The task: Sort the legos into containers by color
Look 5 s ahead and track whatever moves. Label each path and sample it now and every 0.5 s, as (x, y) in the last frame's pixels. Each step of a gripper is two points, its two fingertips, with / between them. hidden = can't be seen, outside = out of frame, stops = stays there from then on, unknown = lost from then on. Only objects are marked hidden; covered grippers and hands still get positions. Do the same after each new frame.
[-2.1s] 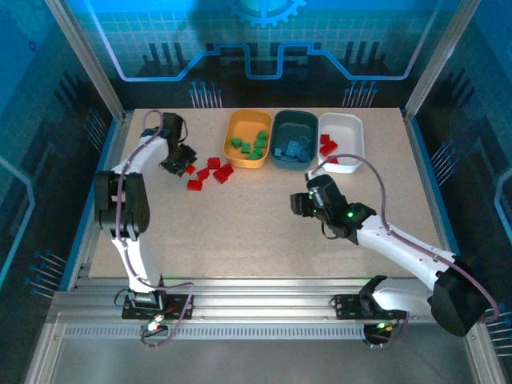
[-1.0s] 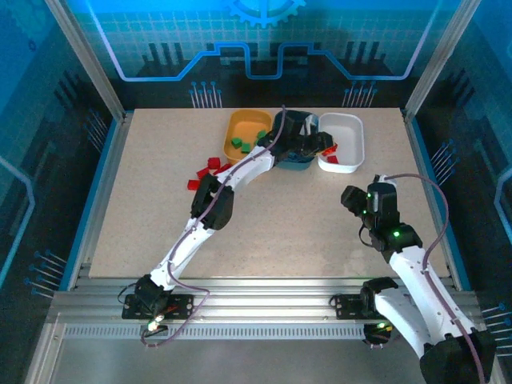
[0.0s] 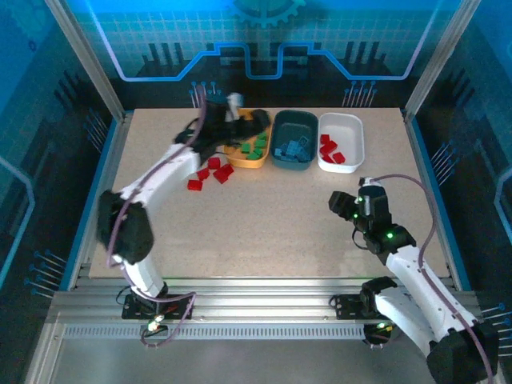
robot's left gripper: (252, 133)/(270, 122) (187, 193)/(204, 181) (190, 176)/(206, 170) (194, 168)/(209, 168) (200, 172)/(211, 173) (202, 175)/(213, 175) (205, 178)/(216, 179) (206, 183)/(213, 183) (216, 174)/(222, 174) (323, 139)/(328, 139) (325, 146)/(333, 144)
robot's right gripper: (336, 195)/(353, 202) (327, 199)/(345, 203) (326, 199)/(344, 203) (325, 199)/(343, 203) (324, 199)/(342, 203) (325, 198)/(343, 202) (325, 198)/(343, 202) (325, 198)/(343, 201) (327, 197)/(345, 201) (353, 194)/(370, 204) (353, 195)/(370, 205)

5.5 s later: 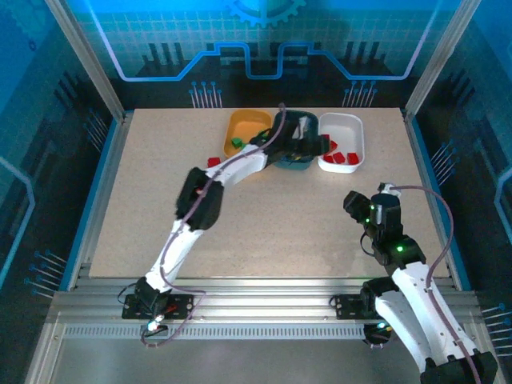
red lego brick: hidden (194, 185) (194, 185) (195, 185) (204, 181) (247, 163) (290, 145) (323, 147) (328, 148) stops
robot's left gripper: (306, 151)/(327, 147) (184, 173)/(198, 159) (185, 192)/(195, 173) (194, 197)/(200, 179) (195, 193)/(198, 184) (197, 187)/(199, 180) (289, 147)/(295, 143) (319, 149)/(324, 146) (319, 148)/(335, 136) (258, 130)/(280, 123) (211, 183)/(236, 179)
robot's right gripper: (352, 195)/(369, 204) (341, 196)/(357, 203) (339, 195)/(356, 202) (340, 194)/(357, 201) (340, 194)/(358, 201) (340, 194)/(358, 201) (345, 194)/(362, 201) (350, 195)/(367, 203) (350, 195)/(367, 203) (347, 196)/(365, 203) (342, 197)/(360, 203)

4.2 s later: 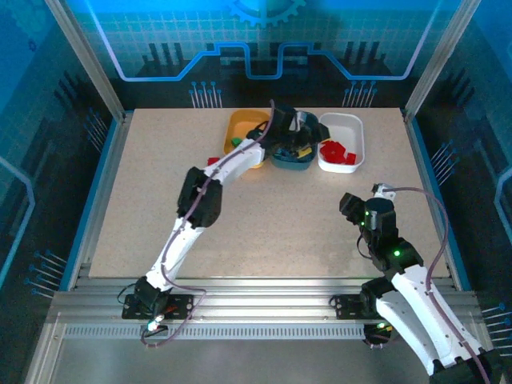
red lego brick: hidden (226, 177) hidden (226, 178) (225, 179) (225, 180) hidden hidden (330, 156) stops
robot's left gripper: (310, 149)/(328, 137) (213, 145)/(231, 131) (212, 179)/(235, 179) (217, 171)/(234, 174) (218, 176)/(230, 178) (218, 181)/(229, 183) (245, 180)/(257, 182) (300, 156)/(311, 156) (322, 153)/(332, 152) (323, 152)/(336, 150) (310, 149)/(331, 146)

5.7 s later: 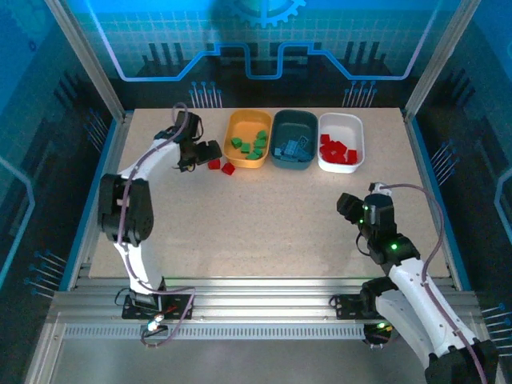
red lego brick: (214, 163) (214, 164) (213, 164) (206, 165) (206, 165) (205, 165) hidden hidden (338, 155) (339, 154) (338, 150)
robot's left gripper: (193, 164)/(215, 155) (196, 165)/(217, 158) (200, 169)/(219, 163) (196, 170)/(212, 164) (199, 166)/(211, 161) (200, 168)/(209, 165) (213, 167)/(223, 165) (301, 156)/(310, 156) (332, 155)/(340, 155) (326, 148)/(342, 149) (293, 147)/(314, 149)
robot's right gripper: (345, 196)/(362, 204) (344, 197)/(361, 205) (344, 197)/(361, 205) (343, 197)/(361, 205) (343, 197)/(361, 205) (344, 197)/(361, 204) (344, 197)/(361, 204) (355, 197)/(371, 207) (368, 201)/(382, 213) (364, 201)/(378, 213) (358, 199)/(372, 210)

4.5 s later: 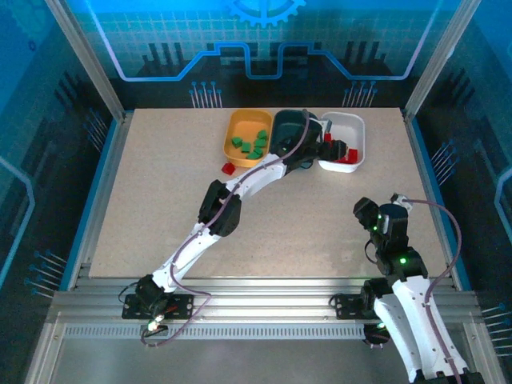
red lego brick: (228, 169) hidden hidden hidden hidden hidden hidden hidden hidden hidden (339, 153)
robot's left gripper: (326, 148)/(342, 149) (295, 147)/(316, 149) (216, 174)/(239, 174) (215, 166)/(235, 171) (221, 170)/(235, 173) (223, 172)/(232, 173) (222, 185)/(231, 186) (276, 174)/(284, 176) (309, 157)/(317, 158) (325, 152)/(333, 152) (322, 146)/(342, 144)
robot's right gripper: (364, 201)/(378, 213) (358, 199)/(372, 210) stops

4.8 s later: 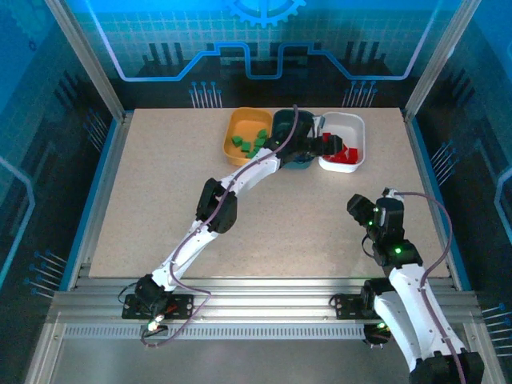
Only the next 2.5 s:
robot's left gripper: (321, 148)/(340, 146) (302, 134)/(326, 138) (182, 188)/(213, 191) (156, 191)/(187, 189) (156, 187)/(182, 182) (167, 184)/(192, 182)
robot's right gripper: (356, 198)/(371, 209) (350, 195)/(367, 205) (331, 184)/(358, 190) (335, 186)/(365, 183) (329, 190)/(355, 186) (329, 180)/(355, 175)

